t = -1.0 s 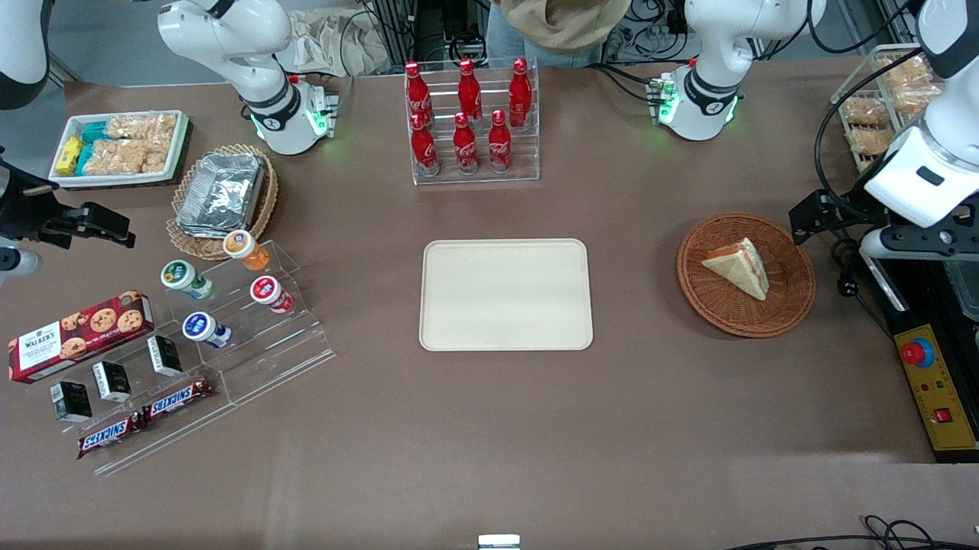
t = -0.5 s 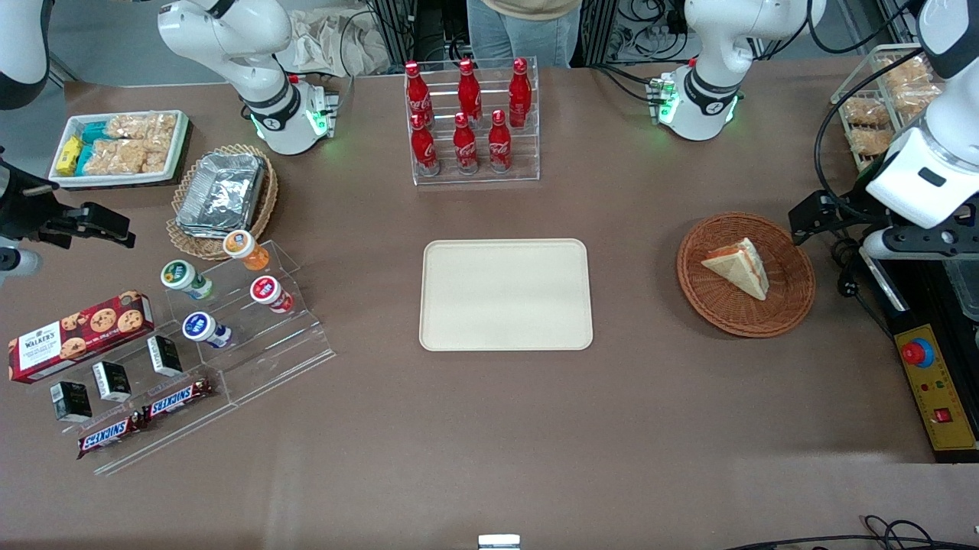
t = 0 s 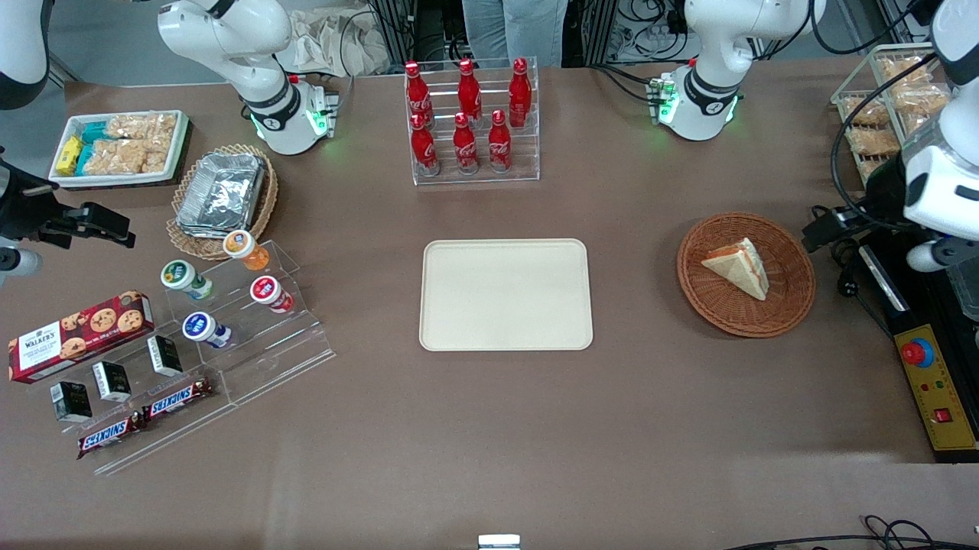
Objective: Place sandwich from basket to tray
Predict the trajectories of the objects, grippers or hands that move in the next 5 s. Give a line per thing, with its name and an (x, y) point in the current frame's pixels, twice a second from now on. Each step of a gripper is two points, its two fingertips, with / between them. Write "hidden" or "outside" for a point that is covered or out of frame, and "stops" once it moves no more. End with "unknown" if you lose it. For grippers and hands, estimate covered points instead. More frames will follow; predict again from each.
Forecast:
triangular sandwich: (739, 267) (739, 267) (739, 267) (739, 267) (739, 267) (739, 267) (739, 267) (755, 267) (718, 253) (666, 245) (596, 276)
gripper: (812, 248)/(865, 226) (832, 192)/(872, 157) (805, 183)/(836, 147) (779, 225)/(803, 188) (742, 261)/(765, 228) (732, 267)/(753, 236) (731, 273)/(747, 248) (745, 272)/(753, 259) (758, 238)/(768, 232) (660, 224)/(673, 222) (585, 253)/(596, 253)

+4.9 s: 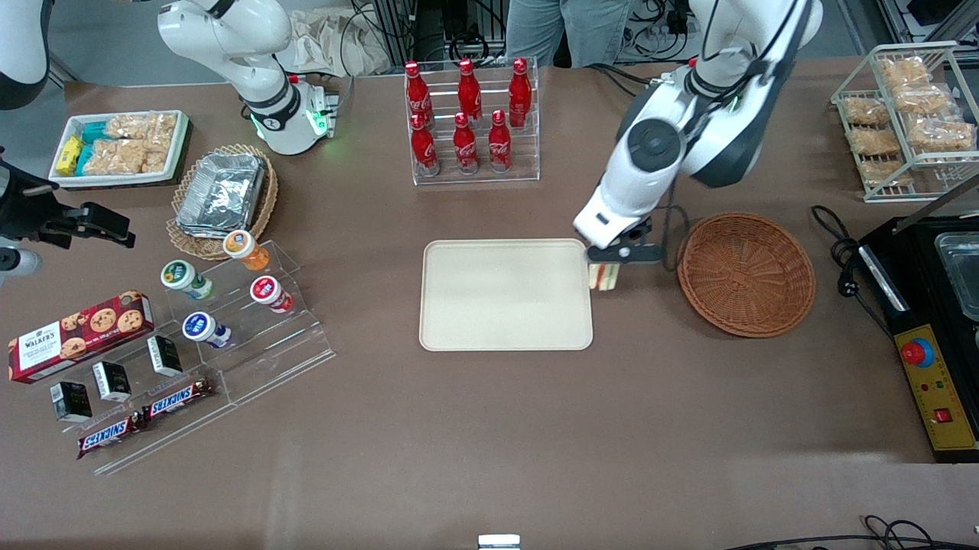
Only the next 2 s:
triangular sandwich: (604, 269) (574, 295) stops
gripper: (599, 241)/(611, 241) (569, 274)/(580, 275) (553, 281)/(584, 282) (607, 280)/(657, 279) (737, 272)/(795, 272)

